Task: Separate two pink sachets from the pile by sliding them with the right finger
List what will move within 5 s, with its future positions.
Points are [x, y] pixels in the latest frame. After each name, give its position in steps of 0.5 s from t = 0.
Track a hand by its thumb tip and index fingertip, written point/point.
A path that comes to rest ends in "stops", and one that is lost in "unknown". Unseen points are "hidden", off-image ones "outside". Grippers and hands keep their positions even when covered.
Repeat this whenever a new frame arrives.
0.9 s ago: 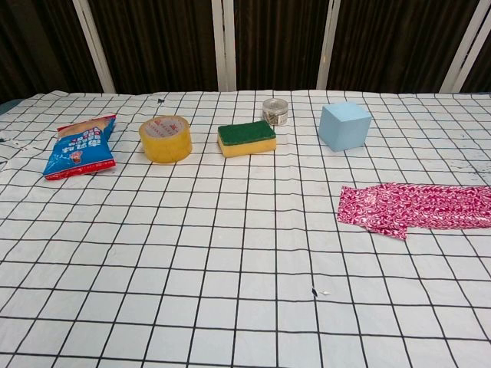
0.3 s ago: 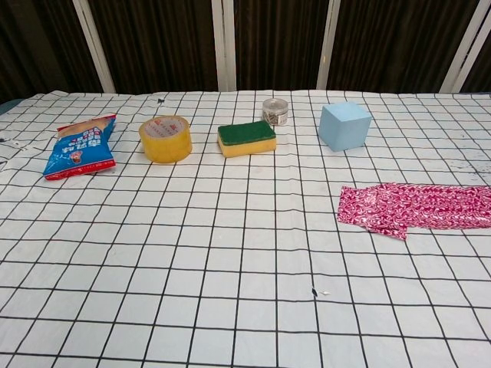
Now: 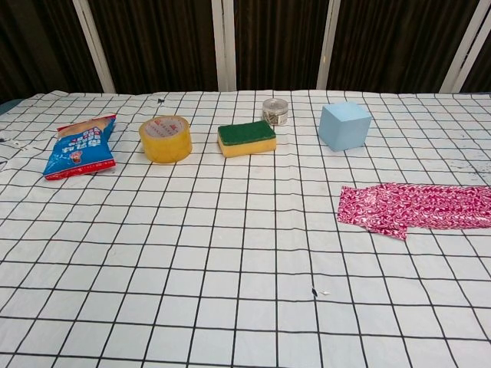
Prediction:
pink patterned sachet: [357, 206] [357, 206] [357, 206] [357, 206] [357, 206] [357, 206] [357, 206] [352, 207] [333, 212] [312, 217] [307, 219]
right robot hand: outside outside outside [476, 188]/[422, 151] [422, 205]/[373, 174] [410, 216]/[365, 188] [403, 226]/[359, 200] [396, 233]/[353, 206] [376, 238]/[334, 211] [354, 239]/[314, 213] [379, 218]/[338, 193]

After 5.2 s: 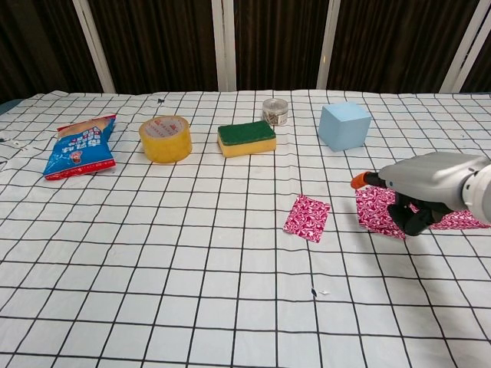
pink patterned sachet: [375, 209] [375, 209] [376, 210] [373, 219] [373, 231] [371, 232] [370, 232] [369, 236] [369, 250] [374, 272] [378, 278]
right robot hand: [392, 209]/[351, 184] [417, 219]/[375, 196] [423, 230]/[380, 205] [424, 241]/[379, 214] [428, 253]/[379, 224] [432, 263]/[380, 233] [426, 266]/[373, 235] [414, 263]/[364, 233] [416, 281]/[362, 249] [428, 306]/[366, 268] [428, 286]/[370, 247]

